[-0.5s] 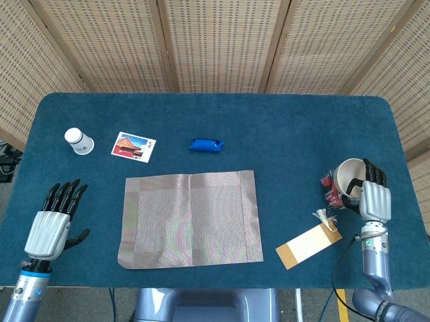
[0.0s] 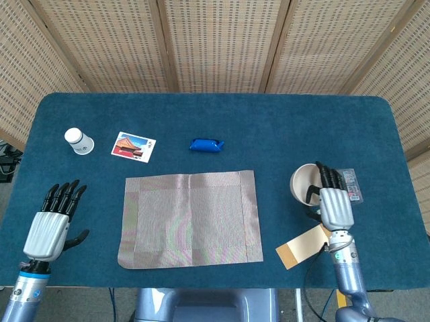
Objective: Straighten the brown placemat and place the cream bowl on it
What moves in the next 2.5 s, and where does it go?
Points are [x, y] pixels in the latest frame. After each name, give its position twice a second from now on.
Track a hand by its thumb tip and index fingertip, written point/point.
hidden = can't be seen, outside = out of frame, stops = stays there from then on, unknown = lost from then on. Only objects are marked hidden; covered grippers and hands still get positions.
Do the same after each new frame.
cream bowl: [308, 184] [262, 197] [237, 209] [226, 213] [217, 215] [215, 218]
right robot hand: [308, 202]/[317, 162] [263, 214]/[266, 175] [238, 225]/[239, 187] [227, 230]/[227, 191] [222, 231]/[220, 194] [222, 210]/[228, 187]

